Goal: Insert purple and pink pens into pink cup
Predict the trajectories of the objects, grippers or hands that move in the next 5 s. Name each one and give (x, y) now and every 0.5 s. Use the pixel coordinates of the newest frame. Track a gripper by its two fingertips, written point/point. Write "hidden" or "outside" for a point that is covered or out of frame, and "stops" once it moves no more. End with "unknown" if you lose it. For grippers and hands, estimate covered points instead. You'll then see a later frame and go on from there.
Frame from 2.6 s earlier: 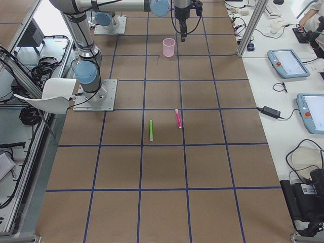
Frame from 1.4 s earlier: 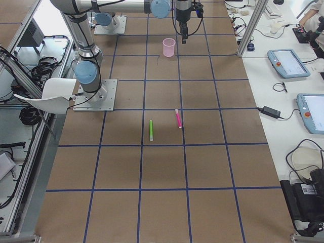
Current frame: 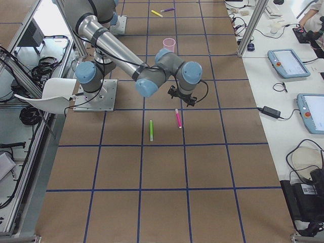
pink pen: (178, 118) (178, 118) hidden hidden hidden hidden (181, 113) (183, 96) (184, 73) (181, 51) (177, 38)
robot's left gripper: outside outside outside (168, 0)/(174, 5) (168, 3)/(173, 7) (168, 5)/(173, 10) (169, 7)/(174, 11) (169, 8)/(173, 12) (170, 10)/(172, 12) (171, 10)/(171, 11) (174, 2)/(175, 3)
robot's right gripper: (173, 98)/(187, 105) (175, 114)/(189, 115) (174, 121)/(187, 119) (174, 122)/(186, 120) (176, 122)/(184, 121) (178, 121)/(181, 121) (179, 119)/(182, 119) (182, 97)/(185, 97) (182, 67)/(185, 68) (178, 51)/(181, 51) (174, 42)/(177, 42)

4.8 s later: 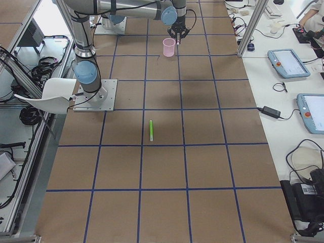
pink pen: (178, 37) (175, 39) (172, 41) (169, 42) (169, 47) stops
robot's left gripper: (173, 6)/(174, 7) outside outside outside outside outside (189, 5)/(189, 6) (186, 17)/(187, 18) (182, 27)/(183, 28) (179, 31)/(180, 32) (179, 33)/(180, 34)
robot's right gripper: (176, 44)/(179, 44) (171, 40)/(173, 40) (168, 41)/(170, 41) (167, 42)/(171, 42) (169, 37)/(181, 37) (175, 36)/(189, 38) (177, 36)/(188, 41) (179, 31)/(183, 40) (179, 30)/(180, 40) stops

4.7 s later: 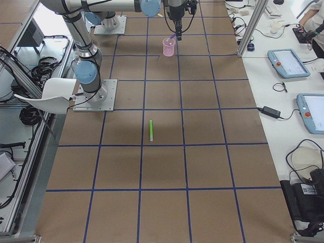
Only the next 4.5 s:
purple pen: (172, 37) (172, 38) (172, 40) (171, 42) stops
robot's left gripper: (179, 32)/(180, 33) (179, 33)/(180, 35) (178, 35)/(179, 36) (178, 34)/(180, 37) (176, 31)/(181, 38) (180, 24)/(184, 31) (181, 7)/(183, 14) outside/(176, 0) outside outside

